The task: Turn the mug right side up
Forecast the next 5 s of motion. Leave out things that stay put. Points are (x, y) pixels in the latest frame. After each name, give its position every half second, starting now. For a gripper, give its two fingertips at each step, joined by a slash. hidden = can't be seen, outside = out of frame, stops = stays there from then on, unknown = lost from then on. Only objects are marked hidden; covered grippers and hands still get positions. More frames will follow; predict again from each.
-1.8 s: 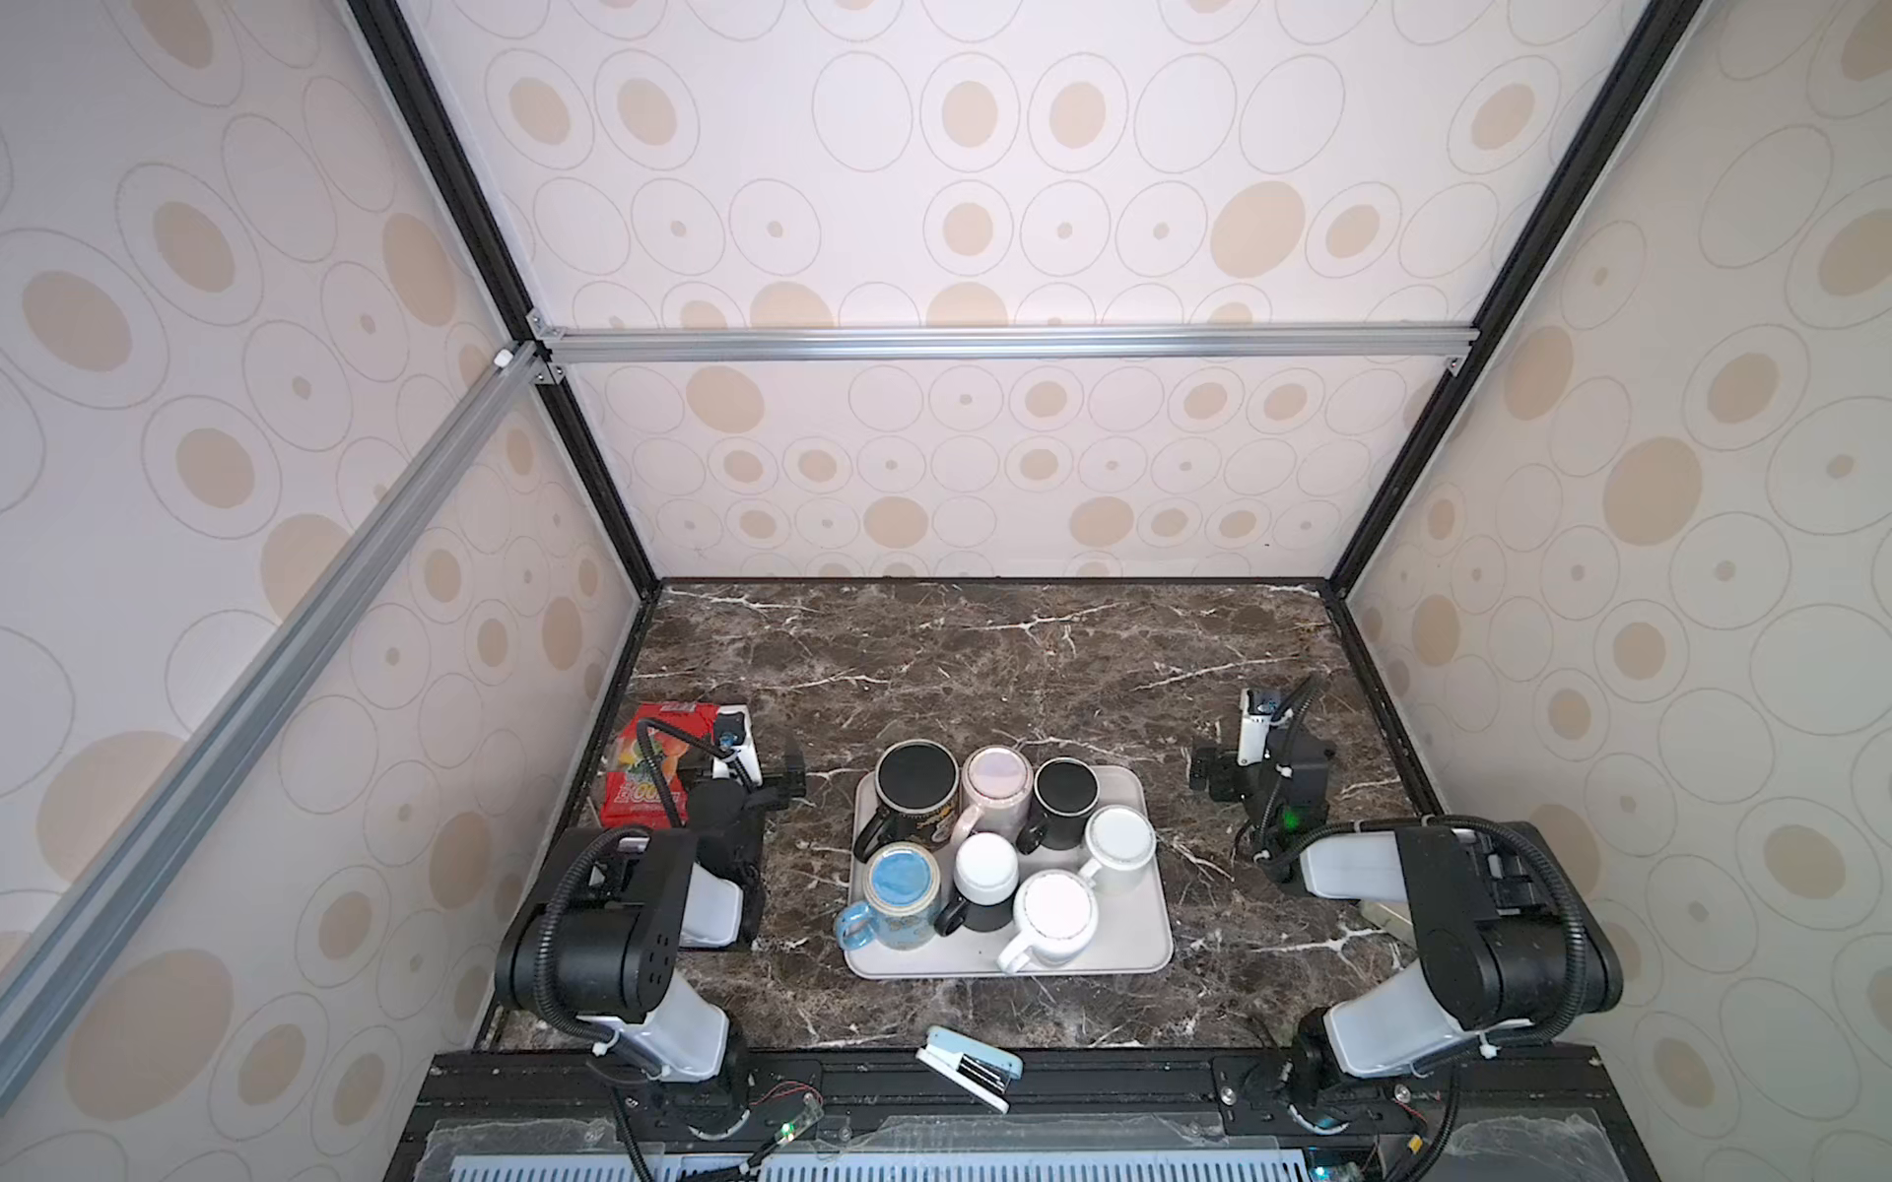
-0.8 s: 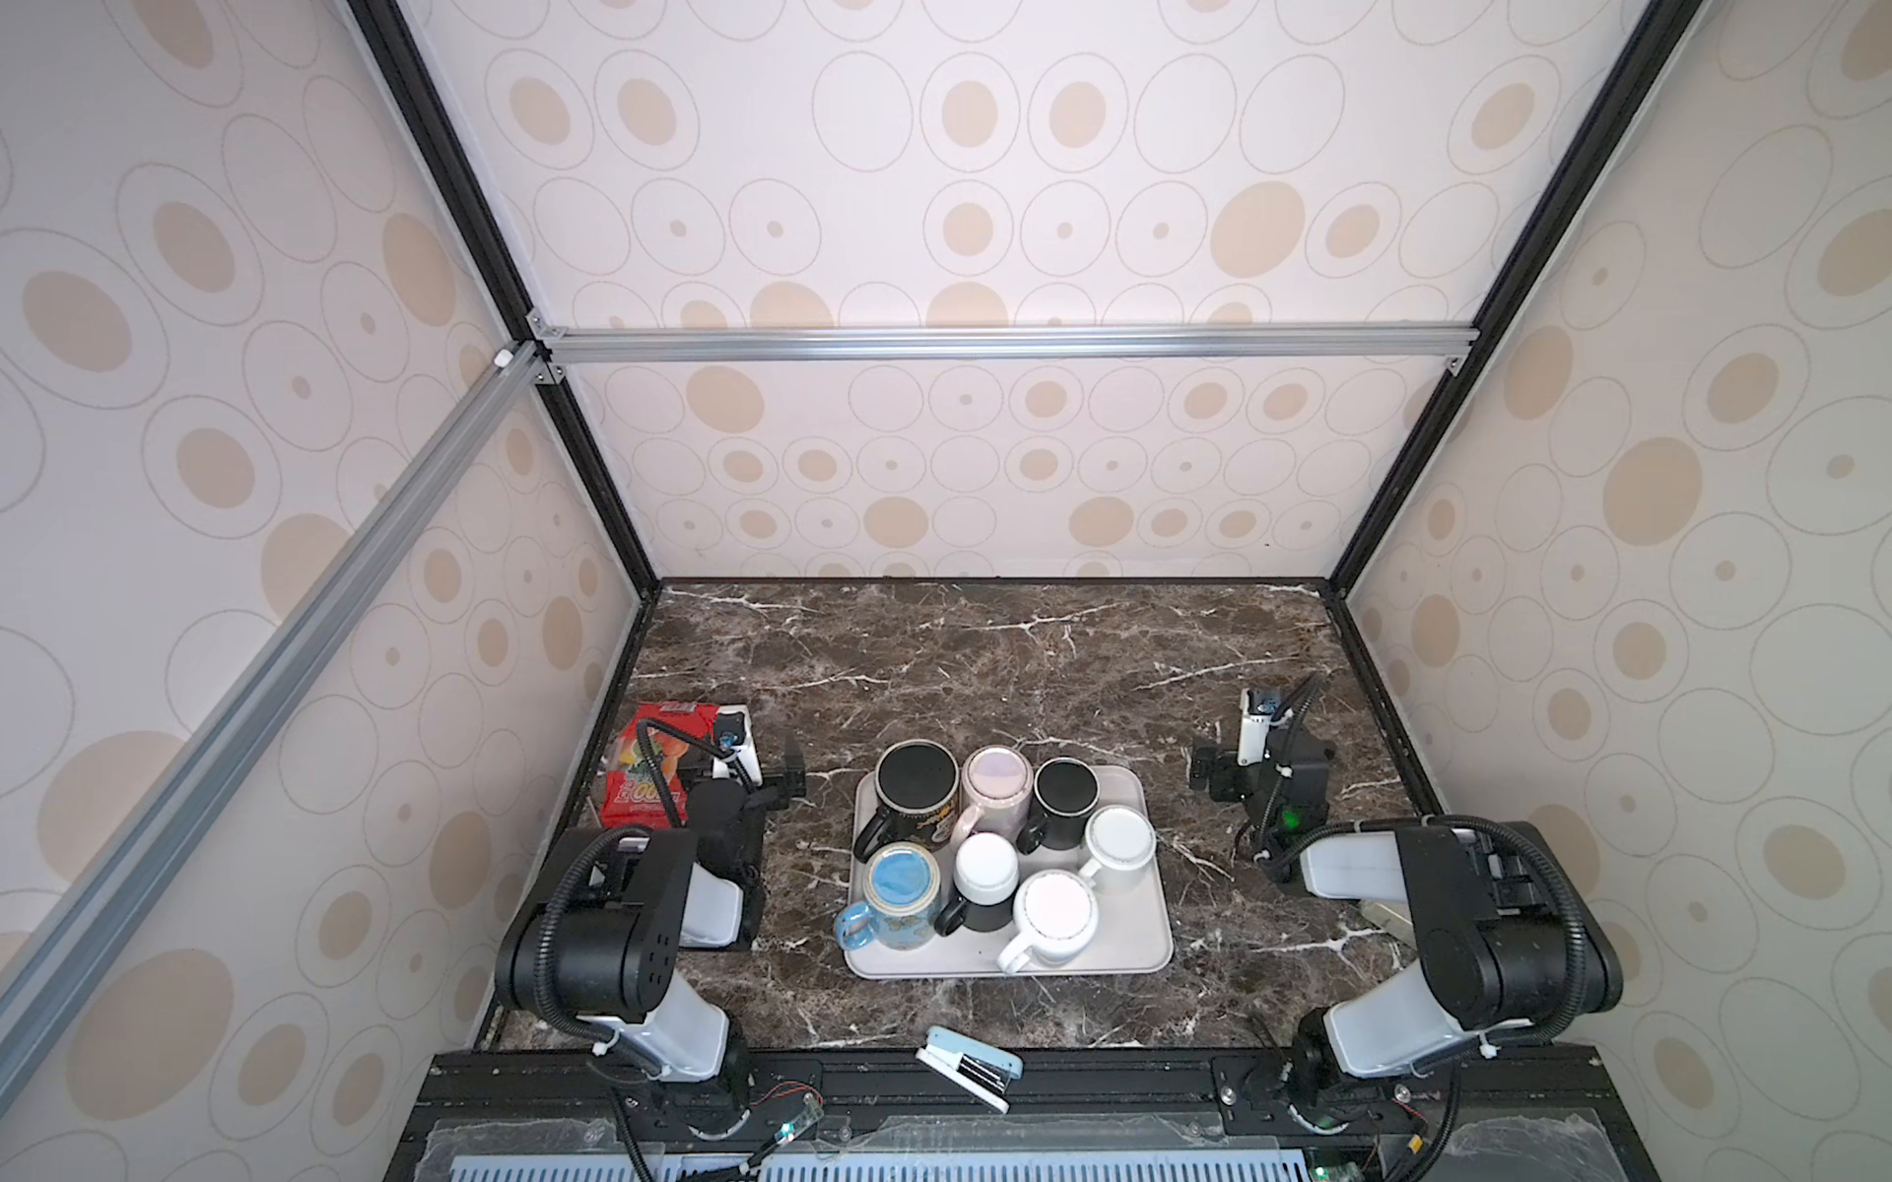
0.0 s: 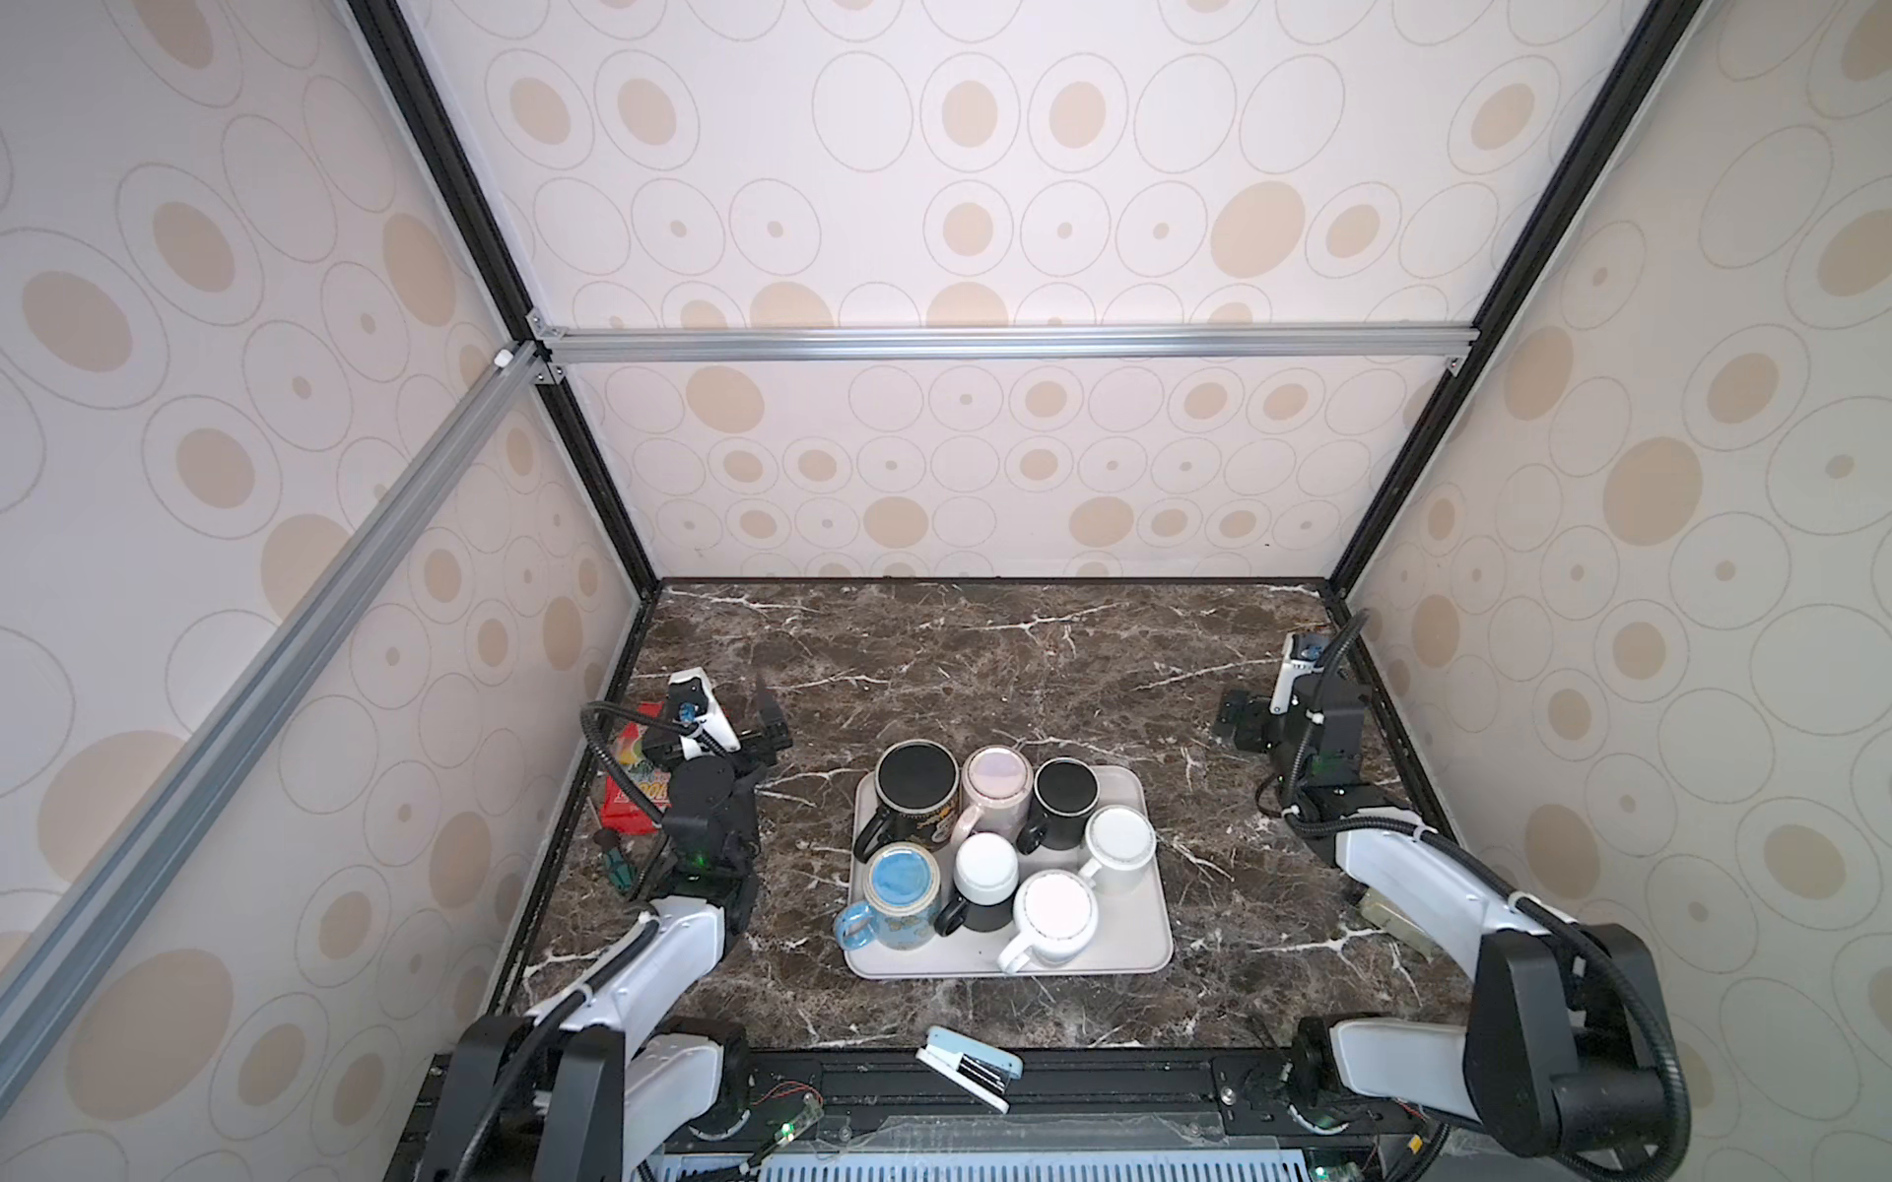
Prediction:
left gripper: (789, 742)/(763, 680) (860, 786)/(848, 724) (881, 925)/(890, 872) (892, 931)/(899, 879) (902, 937)/(908, 887) (903, 938)/(908, 892) (895, 944)/(896, 903) (887, 949)/(883, 914) stops
right gripper: (1215, 736)/(1224, 694) (1182, 777)/(1179, 724) (1150, 821)/(1132, 762) (1152, 828)/(1135, 769) (1153, 834)/(1139, 775) (1157, 837)/(1145, 781) (1160, 839)/(1151, 783) (1163, 841)/(1157, 785) (1166, 844)/(1161, 788) stops

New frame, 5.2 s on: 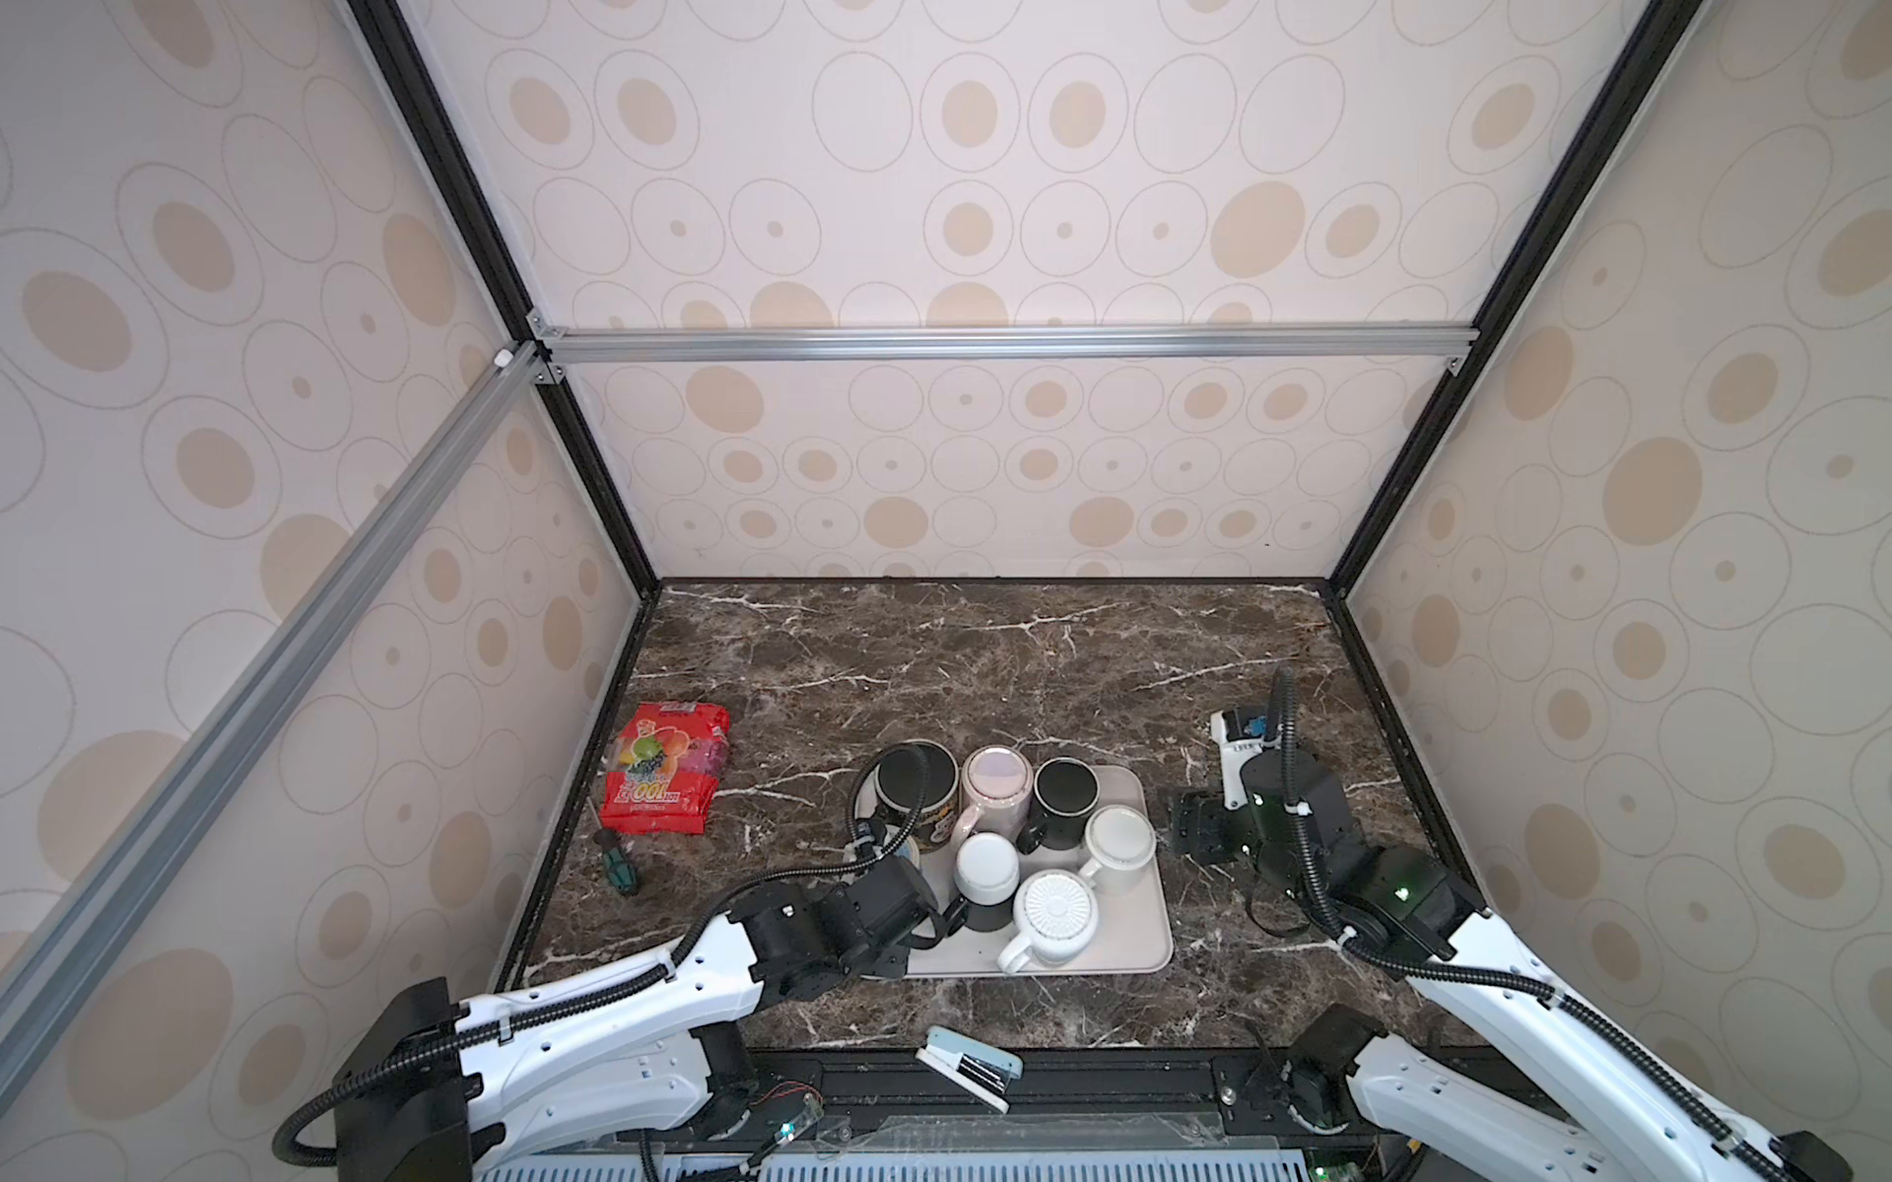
blue butterfly mug: (902, 881) (902, 881) (902, 881) (902, 881) (902, 881) (902, 881) (902, 881) (902, 881) (897, 873) (912, 839) (954, 764)
left gripper: (896, 946)/(884, 925) (896, 946)/(884, 925) (901, 943)/(889, 925) (902, 943)/(890, 925) (905, 943)/(893, 925) (905, 943)/(893, 925) (907, 943)/(895, 927) (915, 943)/(903, 930) (912, 938)/(900, 926) (913, 906)/(901, 894) (954, 823)/(940, 811)
right gripper: (1177, 854)/(1174, 798) (1179, 854)/(1177, 798) (1179, 857)/(1177, 801) (1177, 857)/(1174, 801) (1179, 857)/(1177, 801) (1179, 859)/(1177, 801) (1179, 860)/(1177, 801) (1173, 862)/(1160, 801) (1164, 868)/(1142, 806) (1133, 869)/(1103, 807) (1103, 857)/(1058, 802)

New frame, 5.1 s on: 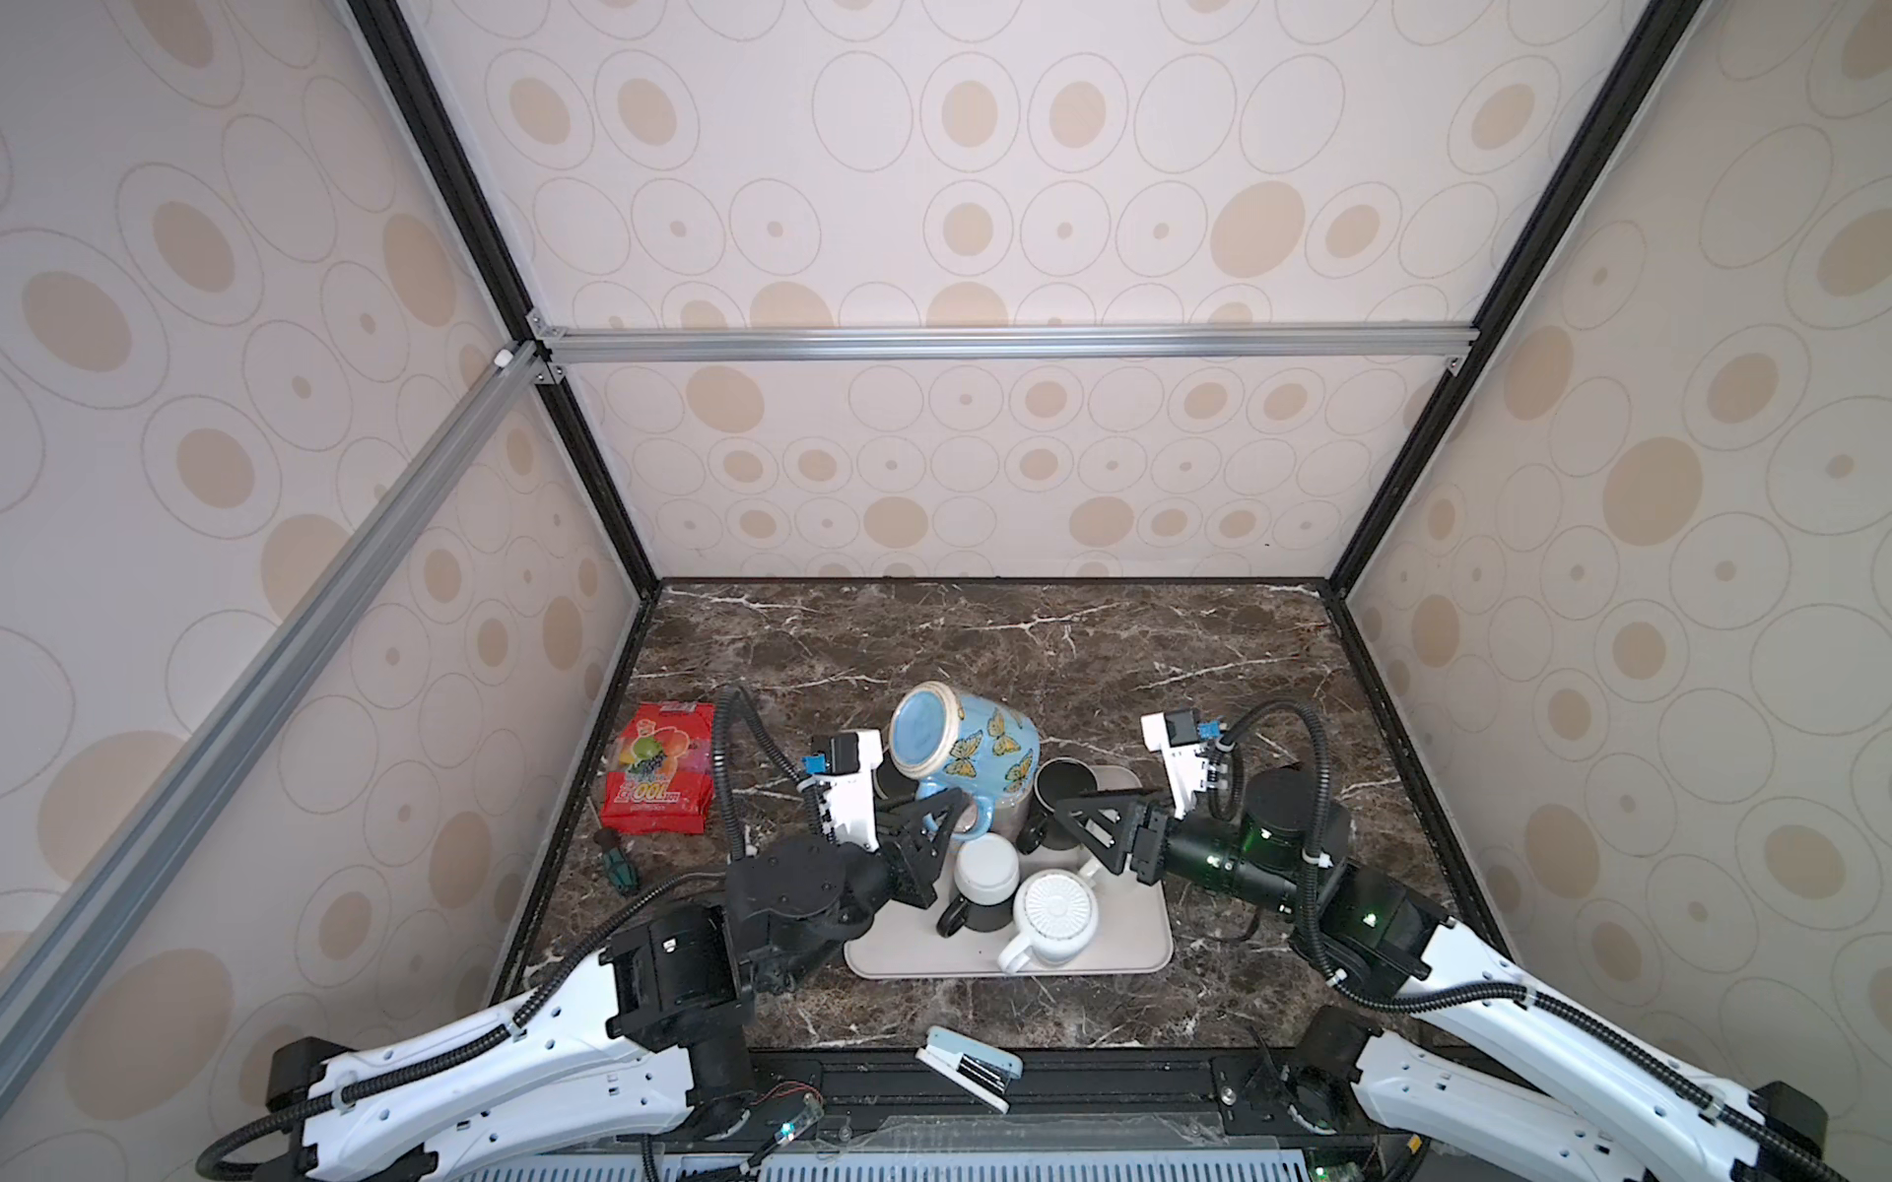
blue butterfly mug: (964, 748) (982, 691) (1022, 697) (1030, 681) (1050, 661) (1114, 600) (1145, 626) (1173, 656) (1193, 686) (1204, 698) (1210, 699)
left gripper: (964, 804)/(949, 792) (987, 745)/(973, 736) (1015, 749)/(1002, 738) (1001, 743)/(994, 718) (958, 752)/(968, 684) (934, 742)/(934, 680) (922, 763)/(924, 704) (921, 777)/(924, 724) (924, 788)/(927, 739) (922, 796)/(925, 750) (917, 804)/(920, 758)
right gripper: (1097, 854)/(1049, 801) (1067, 819)/(1046, 771) (1041, 782)/(1026, 752) (1047, 746)/(1038, 732) (1085, 719)/(1076, 708) (1128, 635)/(1119, 623) (1150, 655)/(1139, 645) (1175, 679)/(1163, 670) (1197, 703)/(1185, 694) (1213, 717)/(1197, 704) (1224, 726)/(1202, 705)

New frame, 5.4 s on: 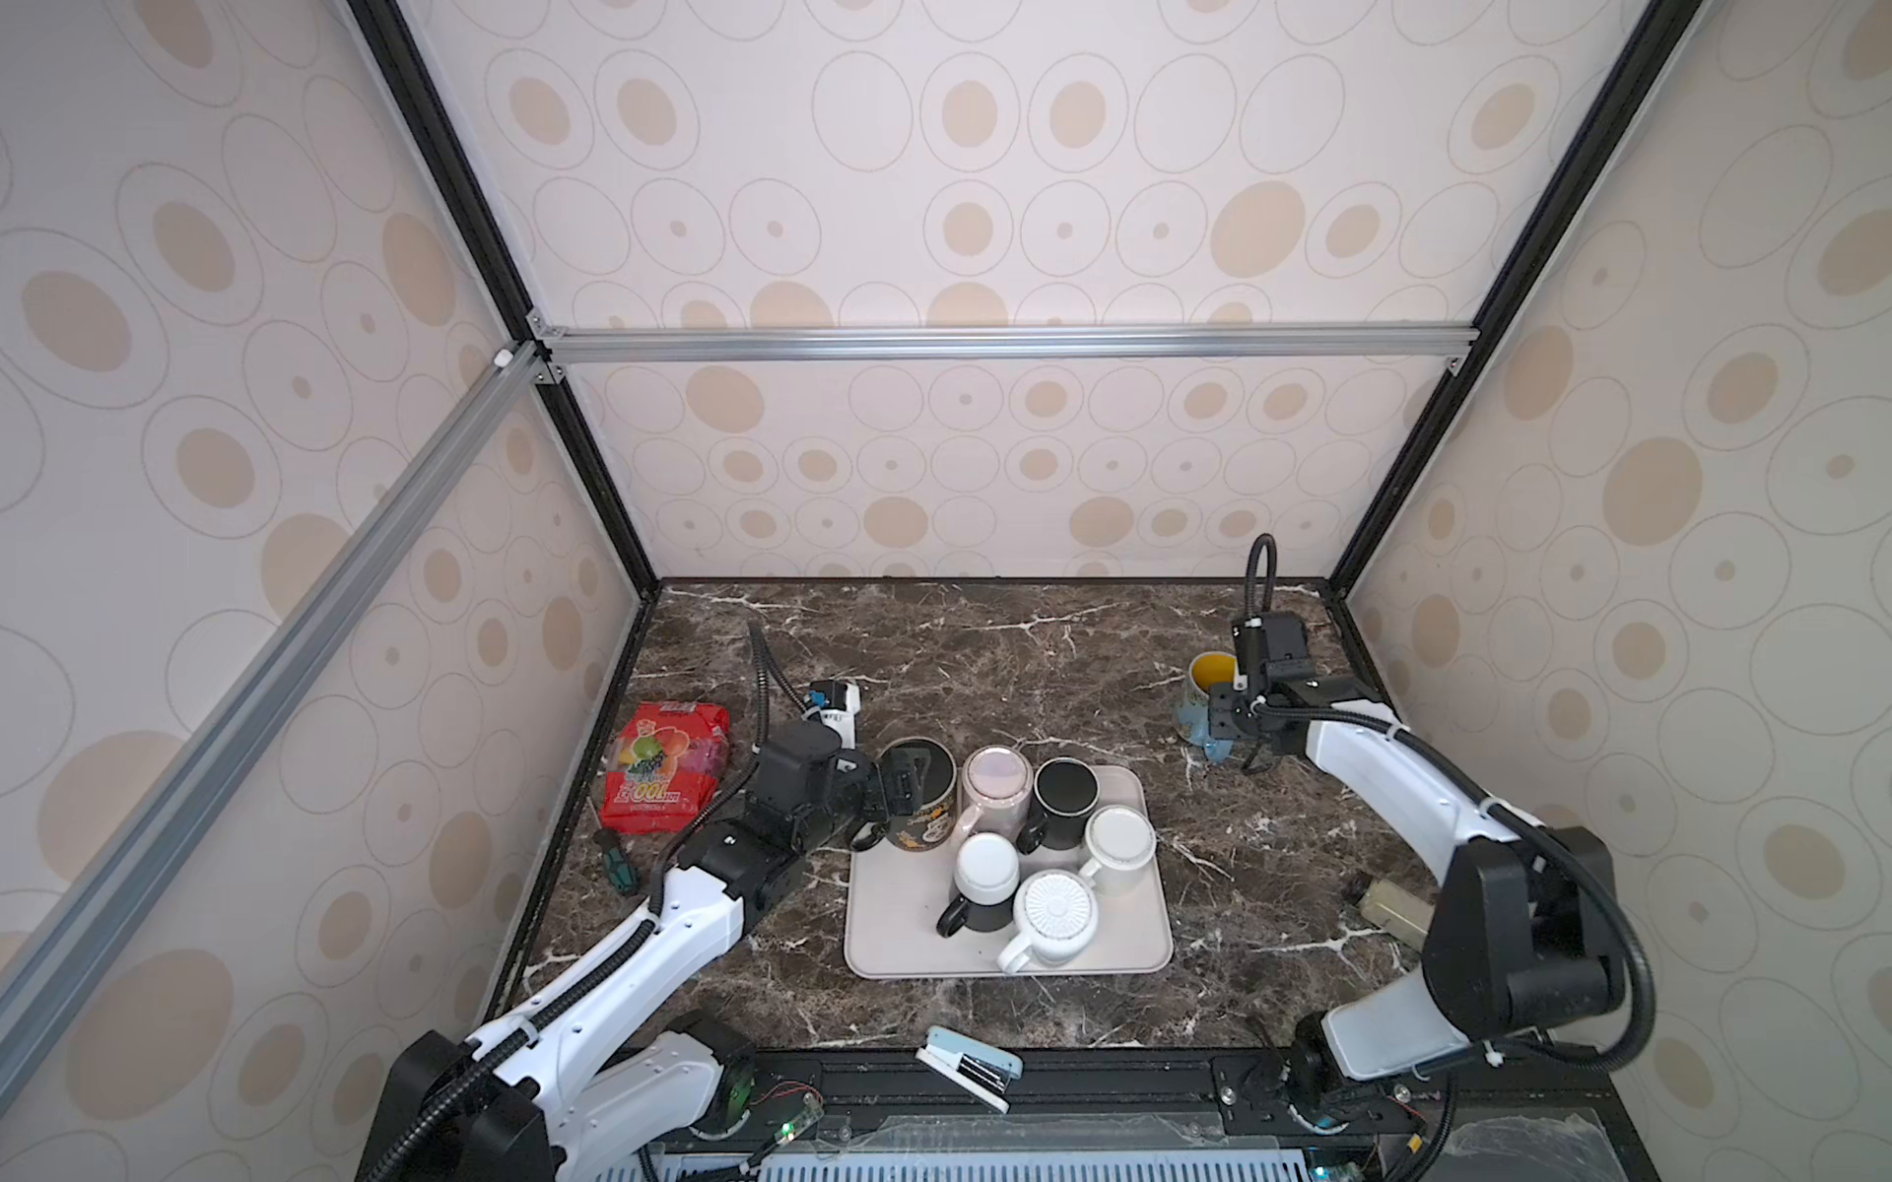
left gripper: (913, 810)/(916, 765) (915, 825)/(918, 781) (916, 840)/(919, 796) (916, 848)/(919, 807) (906, 868)/(908, 827) (899, 873)/(898, 840) (902, 866)/(895, 843) (902, 868)/(894, 846) stops
right gripper: (1233, 733)/(1206, 706) (1211, 750)/(1189, 716) (1188, 768)/(1171, 725) (1171, 783)/(1159, 736) (1171, 787)/(1159, 736) (1173, 791)/(1161, 740) (1170, 798)/(1158, 745) (1165, 798)/(1153, 745) (1160, 798)/(1148, 745) stops

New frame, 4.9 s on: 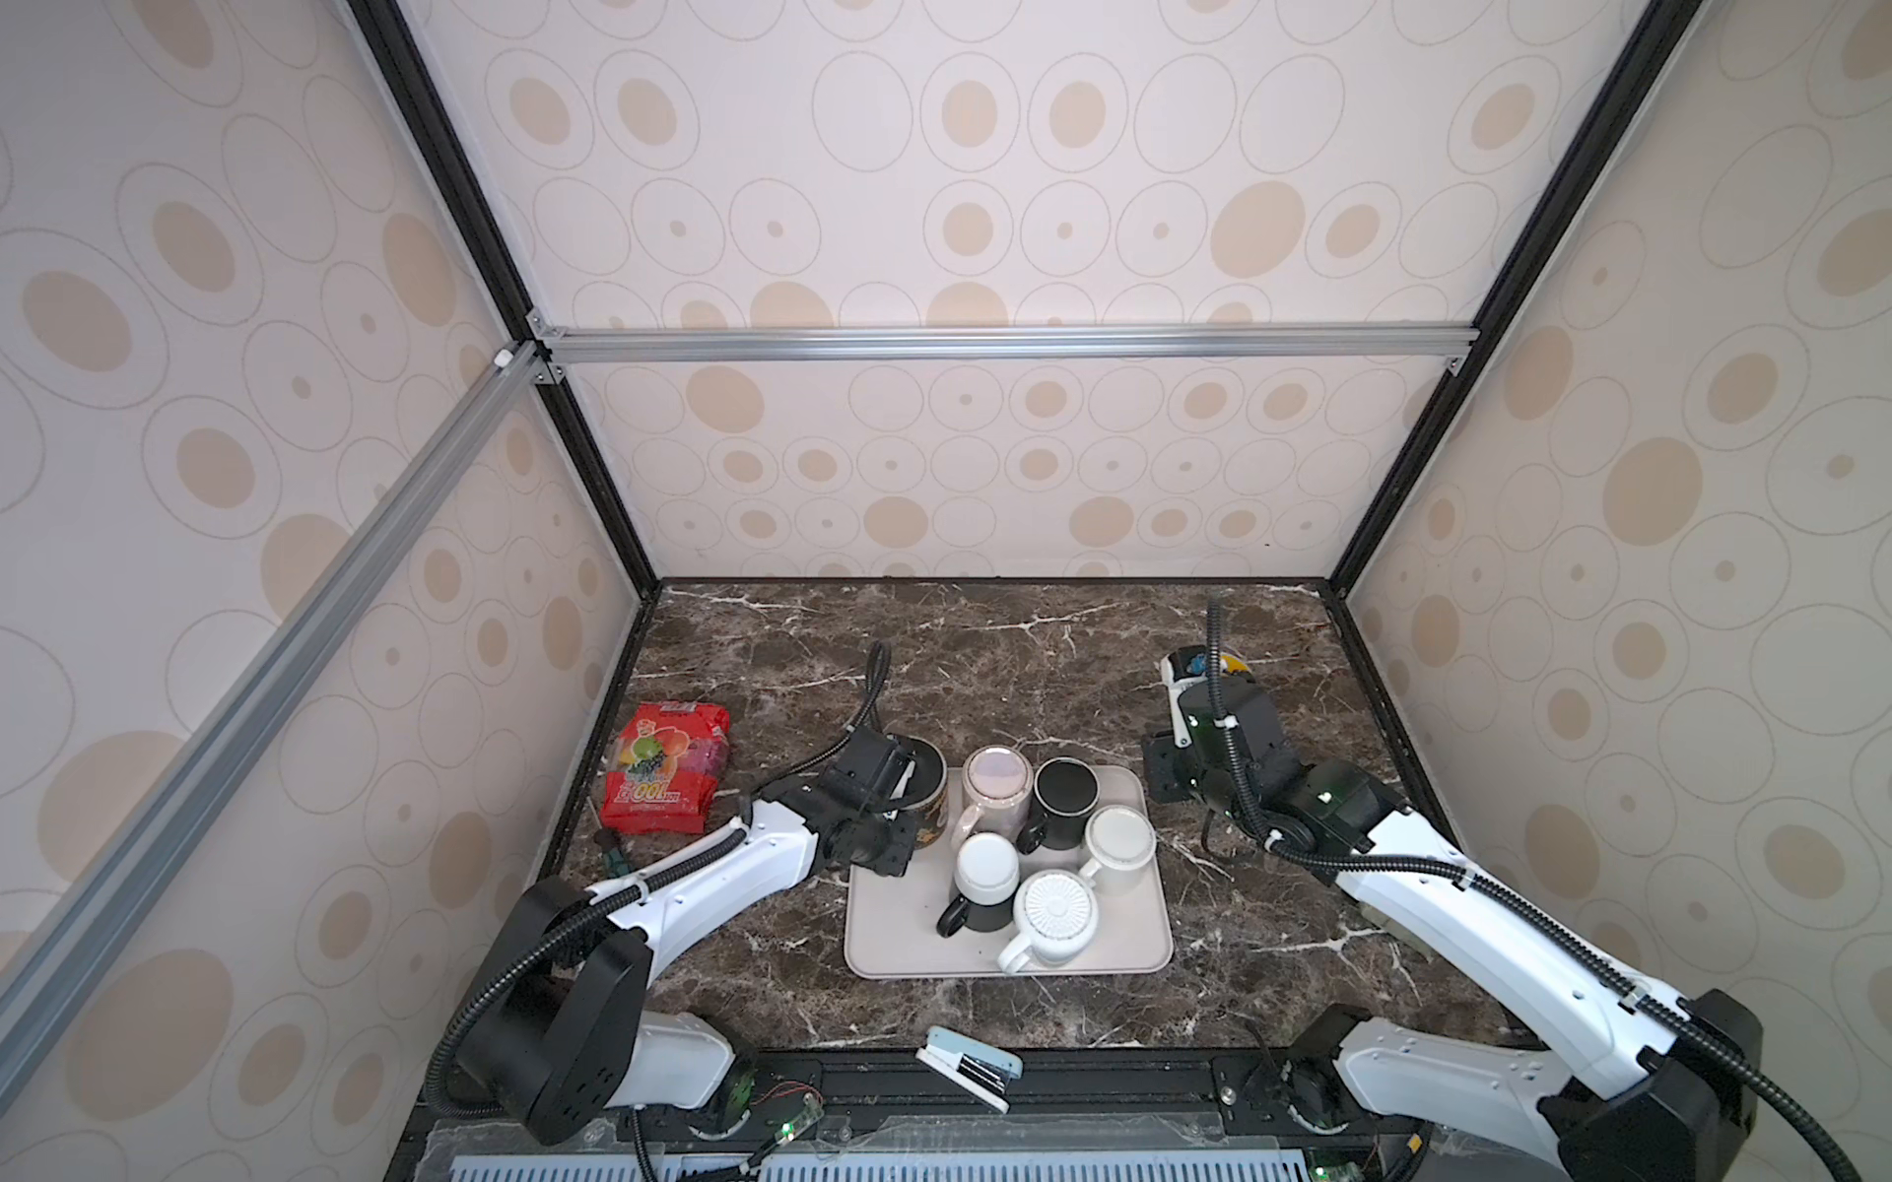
black skull mug: (905, 798) (899, 798) (899, 798) (901, 798) (902, 798) (903, 793) (917, 721) (948, 655) (991, 605) (1008, 591) (1009, 599)
left gripper: (896, 869)/(884, 851) (887, 871)/(875, 854) (887, 867)/(875, 852) (891, 866)/(879, 851) (895, 868)/(883, 853) (897, 862)/(885, 847) (911, 803)/(902, 788) (946, 735)/(936, 722) (994, 671)/(983, 662) (1015, 658)/(1003, 649) (1018, 663)/(1006, 654)
right gripper: (1153, 798)/(1141, 745) (1131, 808)/(1116, 754) (1120, 814)/(1103, 761) (1117, 816)/(1100, 762) (1117, 816)/(1100, 762) (1114, 816)/(1097, 763) (1113, 825)/(1093, 766) (1118, 822)/(1091, 758) (1123, 796)/(1084, 730) (1100, 754)/(1060, 692) (1078, 730)/(1045, 672)

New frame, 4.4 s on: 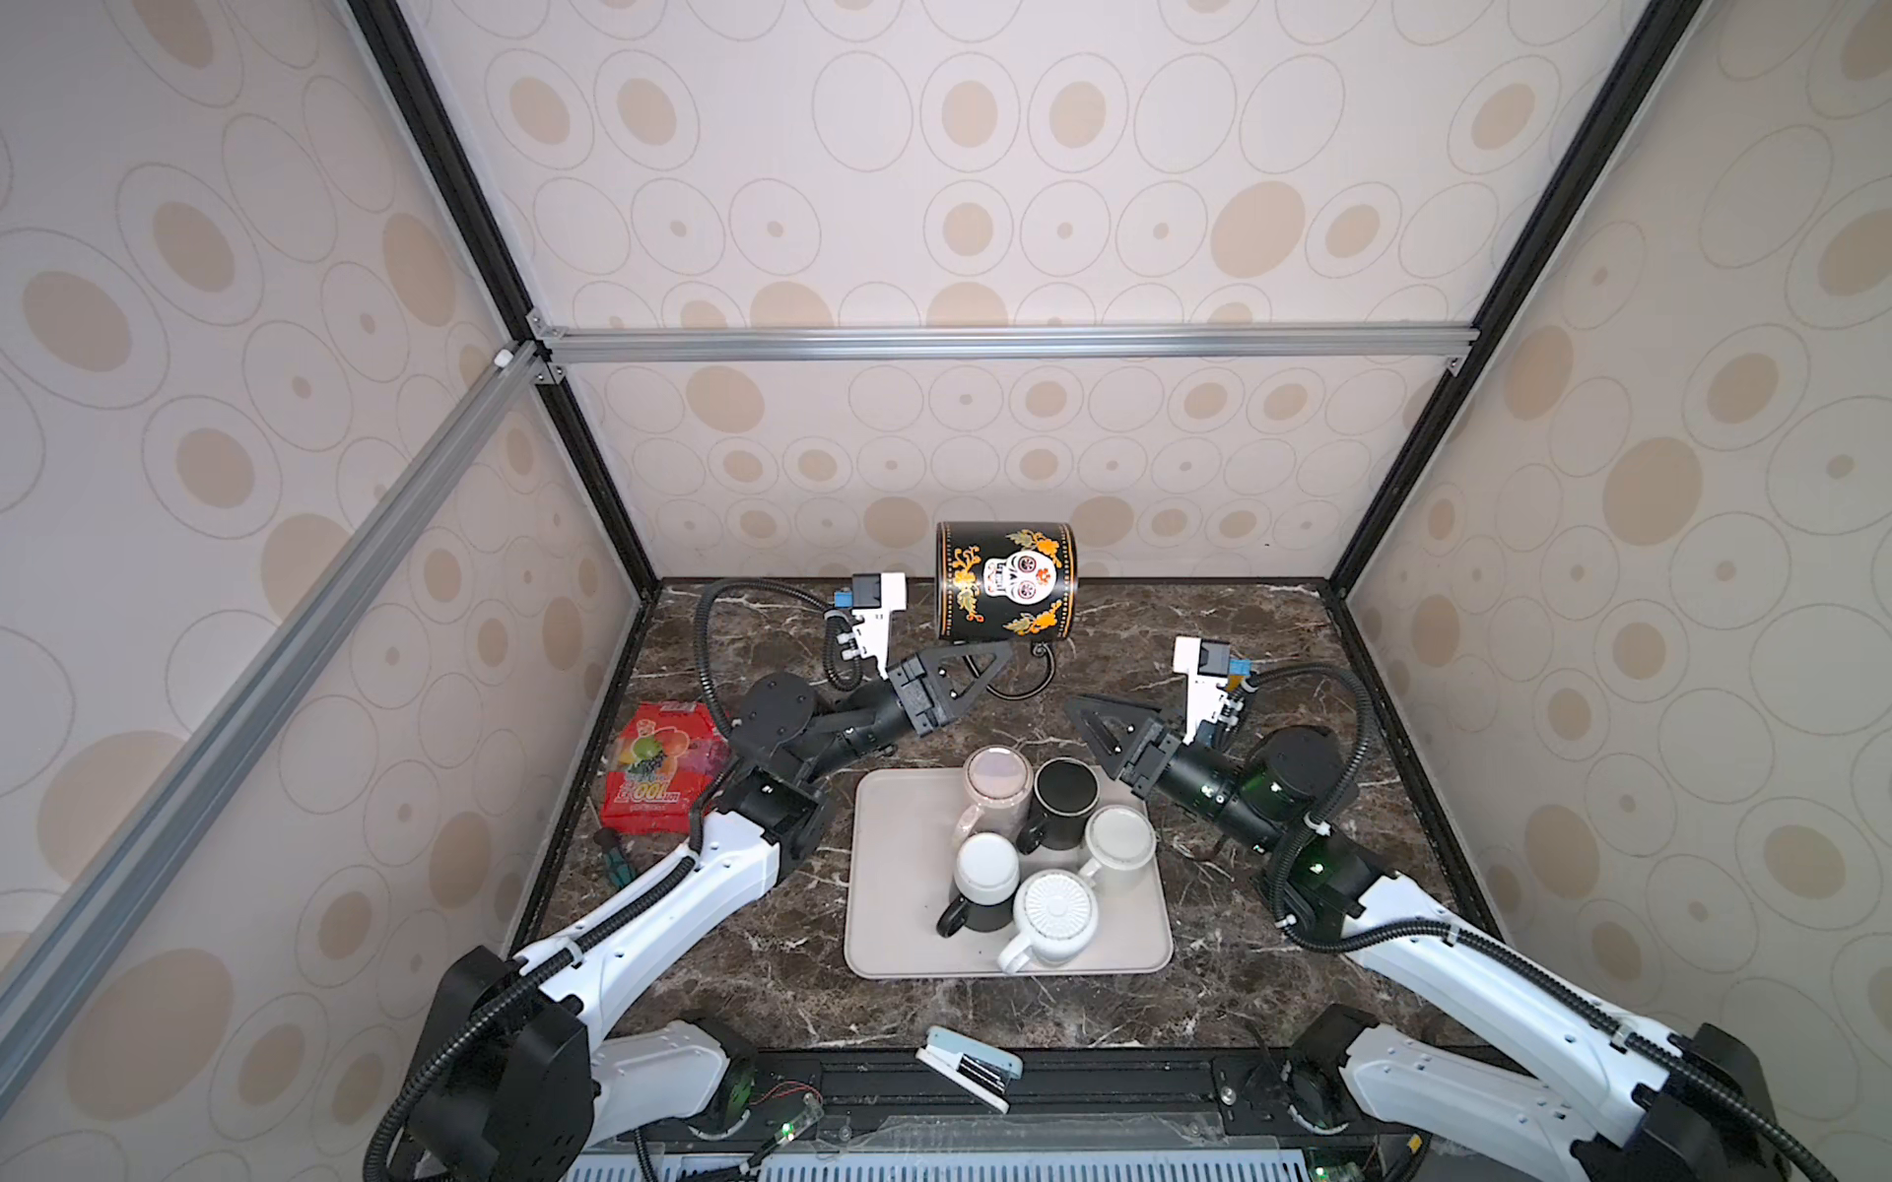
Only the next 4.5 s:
black skull mug: (1008, 588) (1008, 600) (1013, 597) (1007, 604) (1062, 603) (1099, 632) (1127, 668) (1141, 685) stops
left gripper: (1014, 656)/(1002, 647) (1017, 662)/(1005, 653) (1022, 664)/(1010, 656) (1025, 674)/(1013, 654) (922, 712)/(941, 660) (895, 736)/(915, 682) (893, 755)/(905, 708) (898, 766)/(908, 721) stops
right gripper: (1106, 759)/(1064, 697) (1085, 739)/(1049, 677) (1060, 704)/(1032, 659) (1055, 686)/(1043, 665) (1100, 678)/(1091, 663) (1121, 695)/(1110, 682) (1133, 718)/(1120, 708) (1139, 729)/(1125, 721) stops

